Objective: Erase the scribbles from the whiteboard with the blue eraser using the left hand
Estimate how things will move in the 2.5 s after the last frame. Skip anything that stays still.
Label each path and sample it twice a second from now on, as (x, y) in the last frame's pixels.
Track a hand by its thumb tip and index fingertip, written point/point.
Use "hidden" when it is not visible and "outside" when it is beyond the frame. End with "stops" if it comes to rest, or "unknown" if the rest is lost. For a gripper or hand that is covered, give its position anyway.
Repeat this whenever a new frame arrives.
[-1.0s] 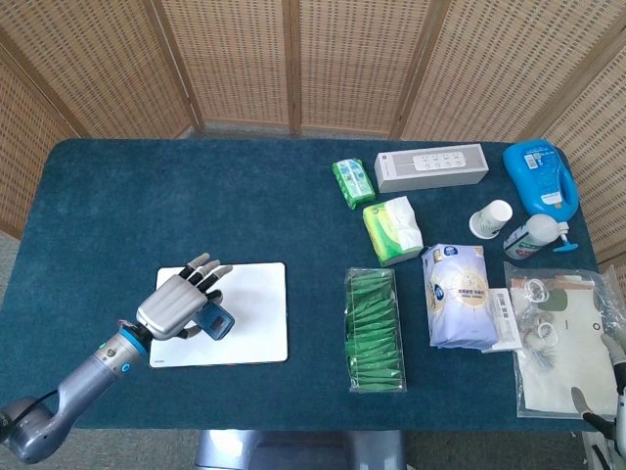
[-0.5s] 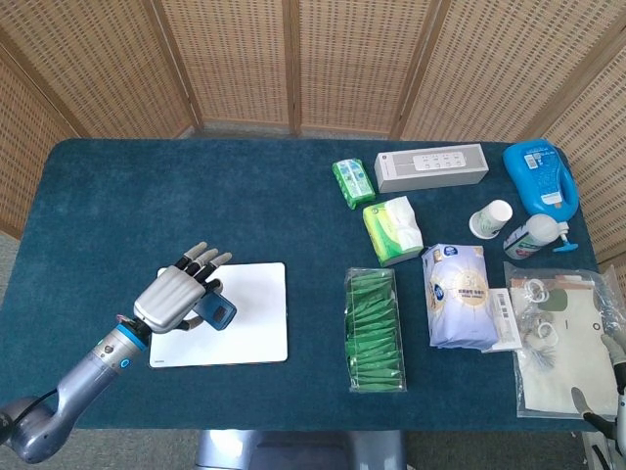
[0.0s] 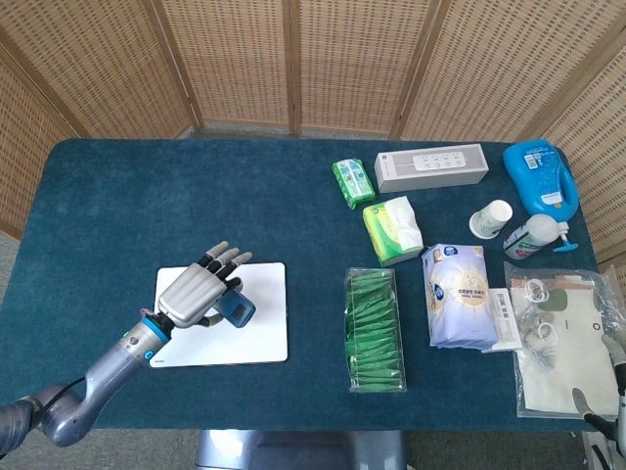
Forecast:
blue eraser: (231, 304) (263, 305) (277, 309) (275, 315) stops
left robot hand: (221, 316)/(240, 285) (253, 315)/(276, 284) (258, 312)/(288, 272) (212, 308)/(240, 255) (134, 324)/(146, 263) (63, 361)/(58, 300)
right robot hand: (575, 390)/(604, 337) (581, 394)/(613, 342) (585, 394)/(619, 344) (575, 386)/(605, 334) (554, 372)/(574, 317) (543, 365)/(554, 312)

